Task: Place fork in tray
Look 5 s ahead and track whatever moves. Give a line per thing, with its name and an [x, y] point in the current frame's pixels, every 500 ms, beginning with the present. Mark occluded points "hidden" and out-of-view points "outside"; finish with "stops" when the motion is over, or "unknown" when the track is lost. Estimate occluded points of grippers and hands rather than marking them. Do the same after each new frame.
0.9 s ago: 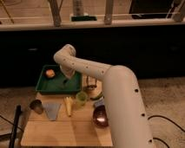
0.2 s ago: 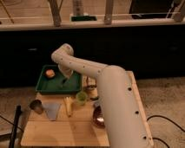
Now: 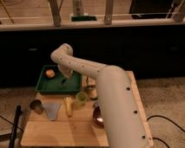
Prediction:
metal fork: [66, 78] [70, 82] stops

